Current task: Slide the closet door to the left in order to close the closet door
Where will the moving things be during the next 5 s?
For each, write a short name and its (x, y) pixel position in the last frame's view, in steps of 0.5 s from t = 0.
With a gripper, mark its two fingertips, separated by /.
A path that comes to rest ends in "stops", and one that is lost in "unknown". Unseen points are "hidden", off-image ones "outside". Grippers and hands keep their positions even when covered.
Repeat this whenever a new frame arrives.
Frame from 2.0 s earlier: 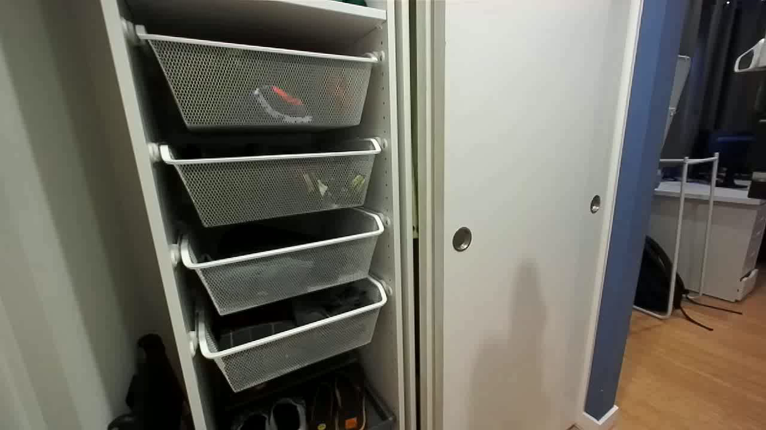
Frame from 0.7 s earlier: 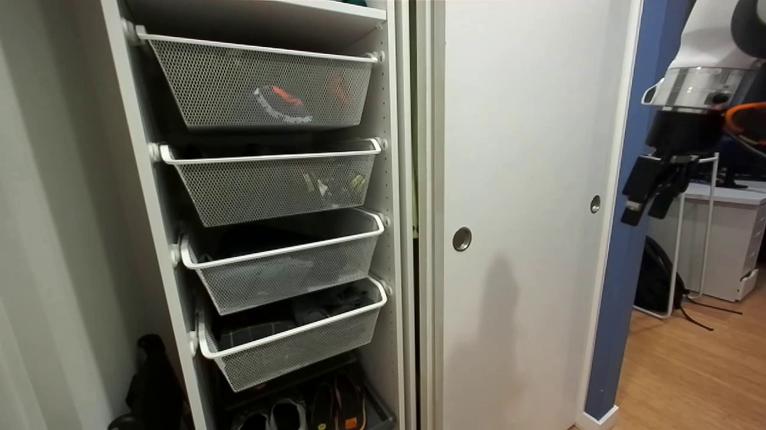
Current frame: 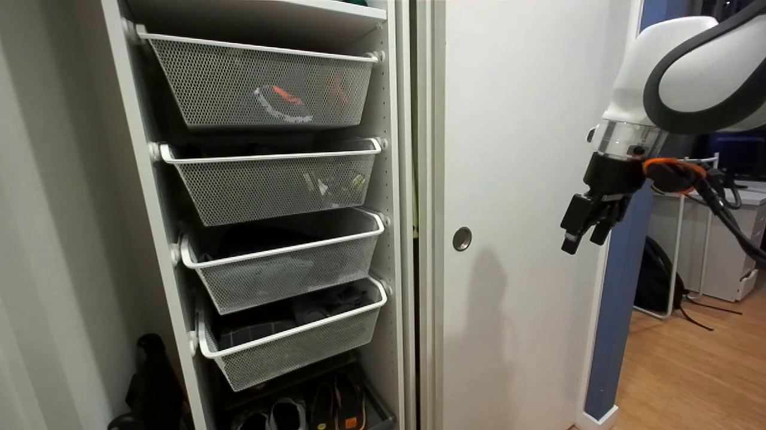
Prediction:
gripper: (595, 242)/(568, 251) (594, 242)/(568, 250) (583, 244)/(556, 252) (542, 249)/(513, 257) (511, 245)/(482, 256) (485, 247)/(457, 260) (474, 244)/(446, 259) (467, 244)/(439, 258) (459, 242)/(432, 257) (456, 245)/(428, 259) (454, 246)/(426, 261)

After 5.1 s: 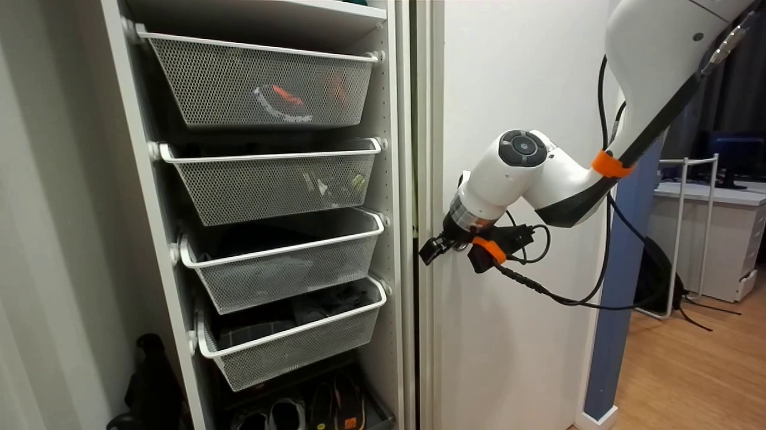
white sliding closet door: (522, 210) (516, 210) (514, 210) (512, 210) (497, 210) (468, 210) (430, 210) (391, 208) (361, 207) (346, 207) (341, 207)
gripper: (453, 247)/(426, 262) (447, 248)/(420, 264) (446, 248)/(419, 264) (444, 249)/(417, 265) (426, 253)/(398, 270) (385, 264)/(356, 284) (332, 278)/(302, 305) (283, 290)/(250, 323) (249, 299)/(209, 333) (224, 307)/(177, 335) (224, 367)/(171, 404)

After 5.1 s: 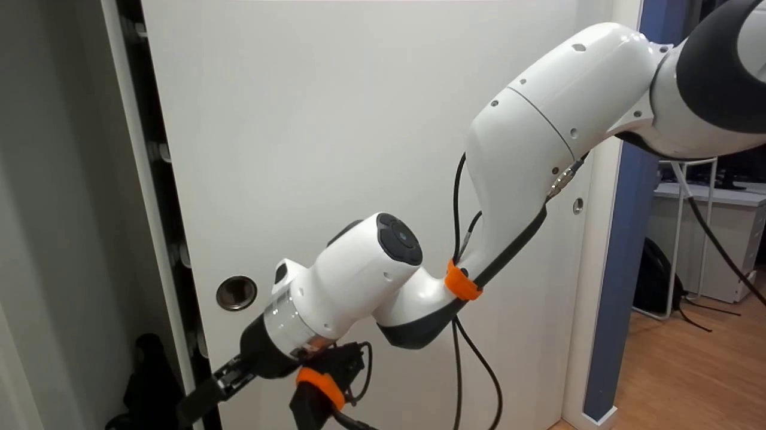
gripper: (235, 378)/(184, 416) (334, 428)/outside (435, 425)/outside (474, 380)/(445, 407) (454, 278)/(423, 290) (437, 237)/(412, 244) (426, 234)/(412, 236) (462, 227)/(455, 224) (506, 212)/(496, 207) (537, 217)/(521, 217) (537, 217)/(520, 217)

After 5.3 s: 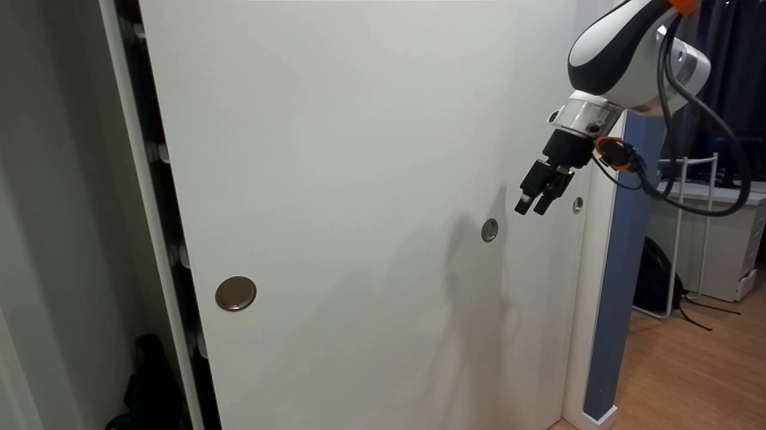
white sliding closet door: (340, 207) (340, 207) (340, 207) (340, 207) (338, 207) (322, 207) (280, 207) (259, 209) (239, 211) stops
gripper: (539, 213)/(521, 213) (542, 198)/(523, 198) (526, 193)/(509, 192) (508, 184)/(494, 183) (502, 189)/(490, 185) (496, 189)/(484, 186) (473, 193)/(463, 188) (454, 199)/(445, 194) (480, 201)/(468, 206) (540, 224)/(527, 234) (583, 202)/(565, 211)

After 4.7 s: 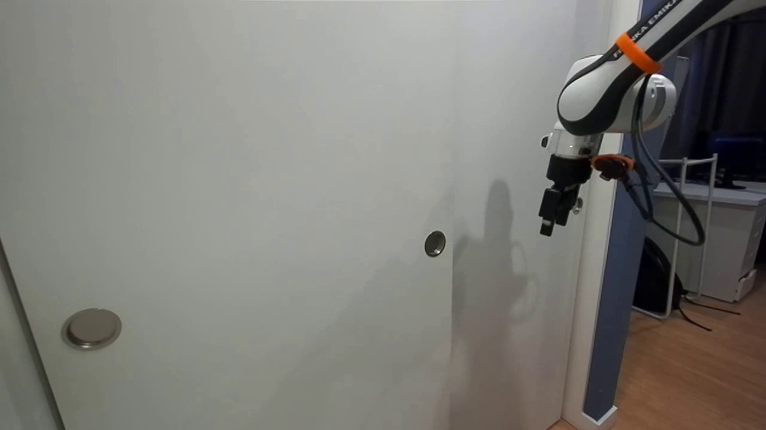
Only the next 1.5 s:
gripper: (560, 224)/(546, 234) (593, 191)/(573, 199) (617, 172)/(598, 180) (620, 174)/(602, 182)

